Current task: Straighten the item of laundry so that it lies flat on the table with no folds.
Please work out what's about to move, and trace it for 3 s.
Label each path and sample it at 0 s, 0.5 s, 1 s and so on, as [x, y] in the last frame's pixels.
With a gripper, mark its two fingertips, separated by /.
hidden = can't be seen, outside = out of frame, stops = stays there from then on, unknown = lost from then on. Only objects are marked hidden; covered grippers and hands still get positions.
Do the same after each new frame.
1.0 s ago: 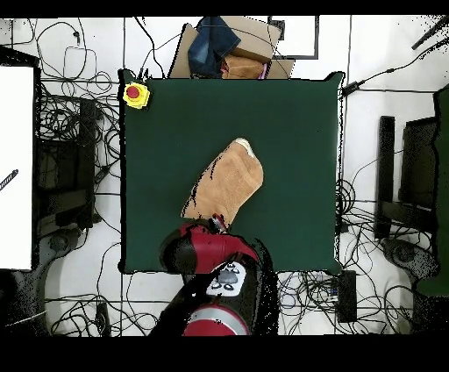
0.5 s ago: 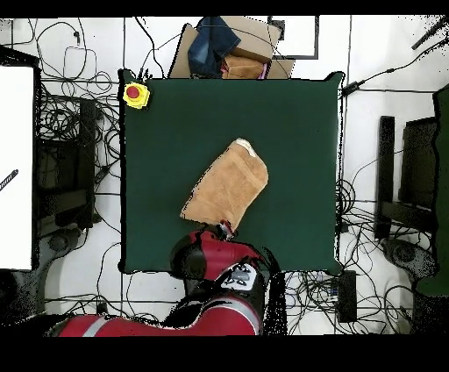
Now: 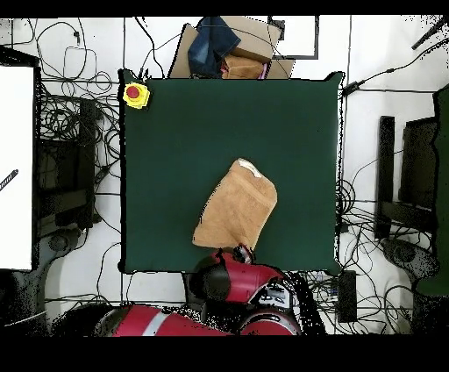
tan towel: [236, 208] [237, 212] [244, 214] [252, 212] [258, 211] [267, 214] [269, 215]
gripper: [238, 248]/[238, 248] [244, 255]/[244, 255] [256, 257]/[256, 257] [271, 250]/[271, 250] [281, 246]/[281, 246] [295, 249]/[295, 249] [296, 249]/[296, 249]

